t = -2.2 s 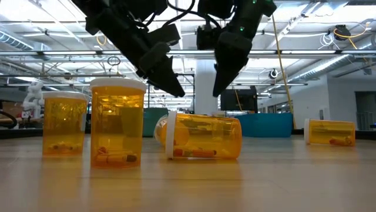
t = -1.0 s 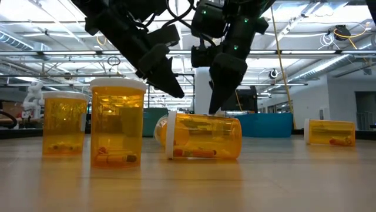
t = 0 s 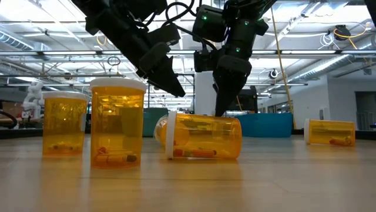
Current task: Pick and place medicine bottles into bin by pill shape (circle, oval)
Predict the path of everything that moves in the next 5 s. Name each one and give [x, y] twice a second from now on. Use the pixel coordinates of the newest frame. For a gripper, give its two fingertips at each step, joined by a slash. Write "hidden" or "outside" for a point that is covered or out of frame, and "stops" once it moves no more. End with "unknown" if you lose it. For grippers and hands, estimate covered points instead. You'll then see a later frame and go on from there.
small clear medicine bottle: [219, 127] [234, 108] [249, 90] [262, 84] [267, 98] hidden hidden hidden hidden hidden hidden
robot's left gripper: [179, 94]/[184, 95] [180, 93]/[184, 94] [180, 93]/[185, 94] [183, 89]/[189, 89] [184, 89]/[189, 89] [185, 87]/[191, 86] [186, 87]/[192, 86] [186, 87]/[192, 85] [187, 86]/[193, 84] [187, 86]/[193, 84] [183, 88]/[187, 85]
robot's right gripper: [222, 117]/[221, 117] [227, 99]/[226, 101] [252, 69]/[252, 70] [262, 75]/[263, 76] [266, 93]/[268, 93] [270, 107]/[272, 106] [274, 114]/[276, 114] [275, 115]/[277, 114] [275, 115]/[278, 114] [270, 107]/[273, 106] [265, 70]/[268, 73]

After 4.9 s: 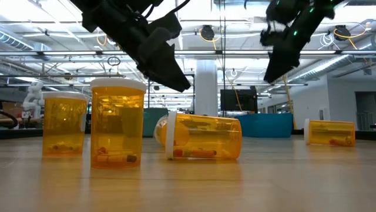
amber pill bottle: [172, 131] [172, 131] [172, 131] [172, 131] [172, 131] [171, 131] [172, 131] [174, 131] [176, 131] [178, 130] [183, 128]
amber bottle with white label: [64, 123] [64, 123] [64, 123] [64, 123] [64, 123] [54, 123] [45, 123] stops
robot's left gripper: [184, 90]/[188, 87] [182, 60]/[186, 53] [167, 82]/[157, 77] [167, 91]/[148, 99] [175, 104]/[145, 120] [180, 125]/[148, 141] [177, 129]/[151, 144] [182, 127]/[159, 141] [179, 130]/[159, 139] [176, 129]/[166, 137] [181, 128]/[173, 134]
robot's right gripper: [266, 79]/[269, 80] [263, 54]/[262, 60] [250, 64]/[248, 69] [240, 68]/[237, 72] [236, 61]/[235, 68] [233, 59]/[232, 66] [235, 63]/[234, 69] [237, 65]/[236, 71] stops

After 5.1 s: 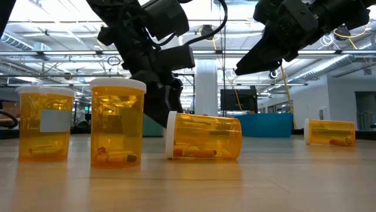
amber pill bottle: [184, 128] [186, 128] [187, 128] [183, 117] [175, 77] [175, 70] [176, 60] [177, 49] [189, 26] [203, 0] [204, 0]
robot's left gripper: [184, 126]/[176, 132] [184, 136]/[175, 144] [184, 137]/[177, 143] [180, 119]/[176, 124] [171, 83]/[167, 87] [174, 74]/[171, 79] [175, 71]/[173, 77] [177, 64]/[175, 71] [172, 0]/[171, 3] outside outside
robot's right gripper: [239, 68]/[237, 73] [240, 68]/[238, 74] [240, 67]/[238, 73] [226, 67]/[226, 73] [197, 59]/[204, 70] [178, 61]/[187, 79] [178, 61]/[184, 73] [179, 52]/[183, 64] [196, 6]/[194, 22] outside outside/[204, 2]

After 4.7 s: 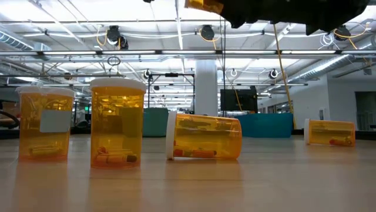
amber pill bottle: [204, 1] [204, 0] [204, 0] [203, 0] [198, 1] [186, 10] [165, 32] [154, 82] [149, 110] [147, 115] hidden
robot's left gripper: outside outside [195, 0]/outside outside outside [174, 8]/[175, 1] [159, 24]/[163, 22] [152, 80]/[157, 78] [143, 111]/[149, 111] [144, 113]/[150, 114] [146, 113]/[152, 114]
robot's right gripper: outside/[204, 4] outside/[204, 1] outside/[204, 1] outside/[204, 1] outside/[205, 5] [242, 23]/[237, 35] [250, 43]/[243, 51] [249, 37]/[241, 46] stops

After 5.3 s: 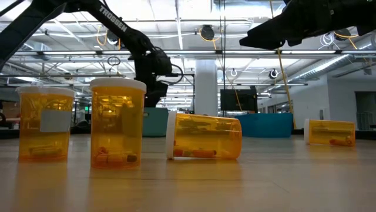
amber pill bottle: [330, 132] [330, 132] [330, 132] [330, 132] [330, 132] [330, 132] [330, 132] [330, 132] [330, 132] [329, 131] [315, 96]
robot's left gripper: [146, 117]/[151, 118] [144, 118]/[150, 120] [144, 106]/[152, 111] [156, 66]/[163, 66] [167, 54]/[172, 49] [165, 37]/[169, 27] [166, 32]/[170, 22] [171, 36]/[174, 27] [172, 39]/[175, 31] [172, 39]/[175, 31] [181, 28]/[183, 20]
robot's right gripper: [247, 36]/[240, 43] [247, 35]/[240, 43] [250, 37]/[242, 47] [273, 50]/[262, 61] [316, 33]/[295, 56] [358, 53]/[324, 72] [351, 106]/[332, 105] [341, 125]/[332, 118] [340, 139]/[335, 131] [340, 138]/[336, 133] [329, 113]/[322, 114]

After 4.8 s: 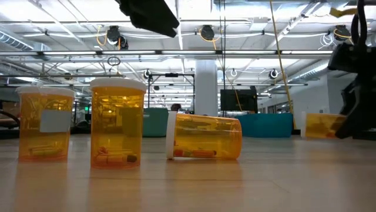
amber pill bottle: [326, 125] [299, 51] [263, 16] [256, 25] [253, 26] [253, 26] [252, 27] [219, 27] [180, 35] [166, 72] [163, 97]
robot's left gripper: [175, 35]/[177, 27] [185, 20]/[184, 14] outside [224, 12]/outside [241, 28]/[254, 12] [243, 26]/[251, 16] [243, 26]/[250, 17] [221, 22]/[225, 14] [178, 34]/[182, 32] [164, 69]/[169, 69] [159, 102]/[164, 103]
robot's right gripper: [336, 132]/[332, 129] [312, 61]/[298, 70] [269, 28]/[260, 35] [261, 40]/[254, 45] [259, 40]/[253, 45] [259, 39]/[253, 45] [259, 39]/[253, 45] [264, 59]/[257, 64] [273, 69]/[264, 71] stops

